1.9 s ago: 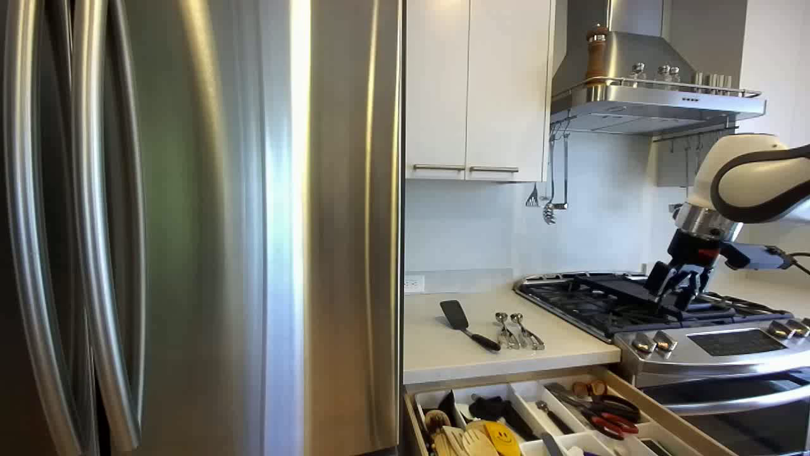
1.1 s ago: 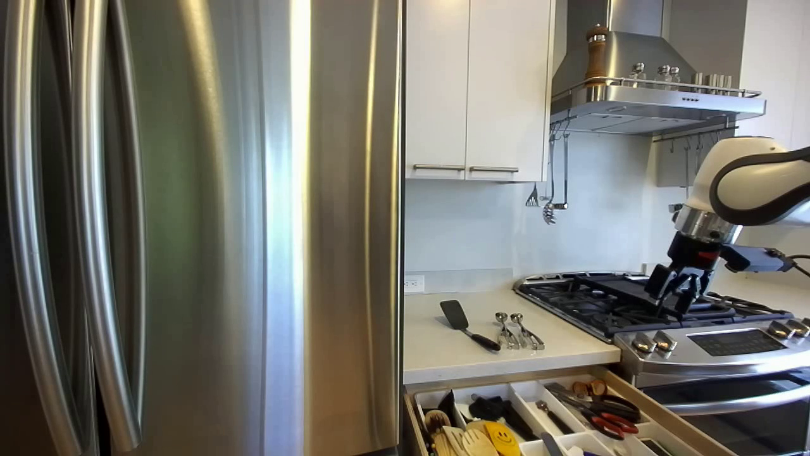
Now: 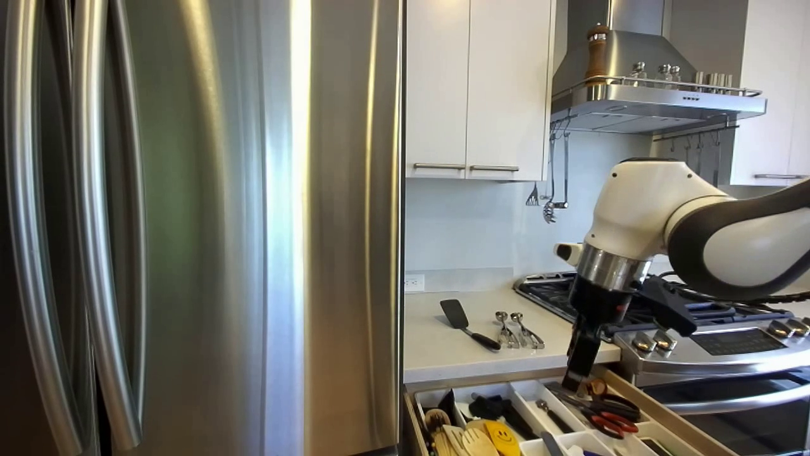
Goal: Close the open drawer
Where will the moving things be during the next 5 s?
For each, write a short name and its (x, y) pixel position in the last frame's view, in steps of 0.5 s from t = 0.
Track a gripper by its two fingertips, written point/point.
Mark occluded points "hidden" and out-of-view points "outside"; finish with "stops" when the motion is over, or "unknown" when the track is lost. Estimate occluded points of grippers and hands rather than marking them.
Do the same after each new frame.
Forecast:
dark utensil drawer with steel handle: (561, 426) (561, 426) (561, 426) (561, 426) (561, 426) (560, 425) (559, 424) (552, 423) (543, 422) (536, 420) (533, 419)
gripper: (571, 358)/(569, 388) (558, 365)/(557, 397) (551, 421)/outside outside outside outside outside outside outside outside (530, 449)/(530, 449)

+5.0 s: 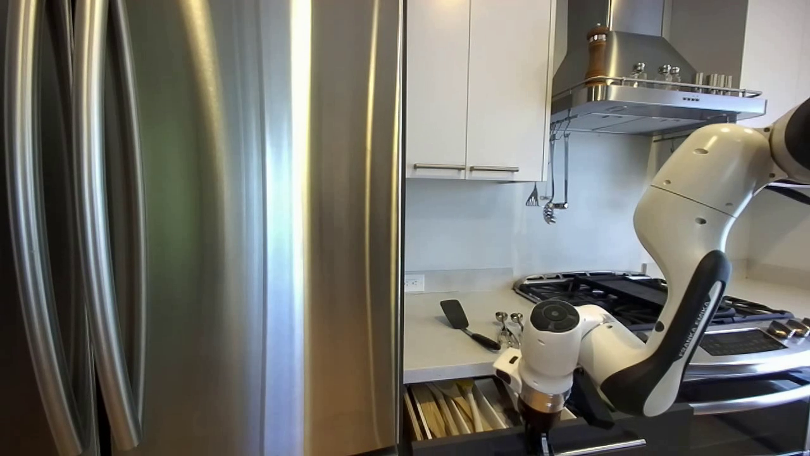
dark utensil drawer with steel handle: (533, 419) (532, 419) (527, 416) (523, 415) (519, 413) (516, 411) (514, 409) (513, 408) stops
gripper: (530, 449)/(530, 449) (543, 445)/(544, 446) (546, 417)/(546, 418) (542, 403)/(542, 403) (545, 401)/(545, 402) (541, 392)/(541, 393) (523, 375)/(523, 376) (492, 371)/(492, 371) (471, 386)/(471, 387) (456, 402)/(456, 403) (451, 398)/(450, 398)

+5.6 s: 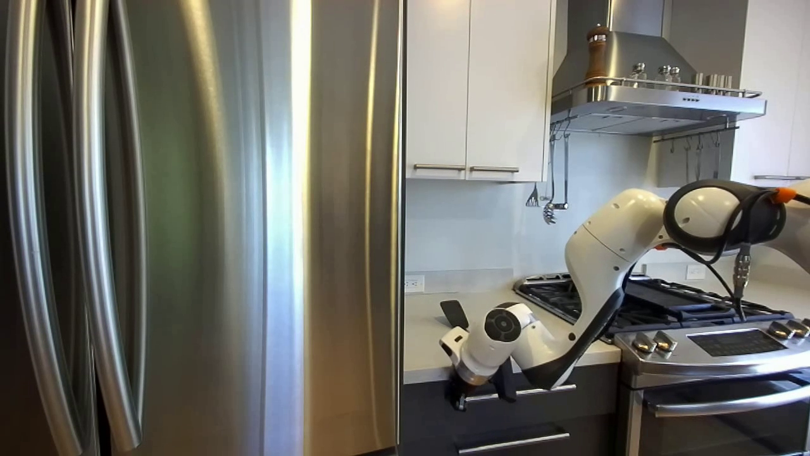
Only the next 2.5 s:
gripper: (449, 395)/(449, 395) (446, 396)/(446, 396) (433, 425)/(433, 425) outside outside outside

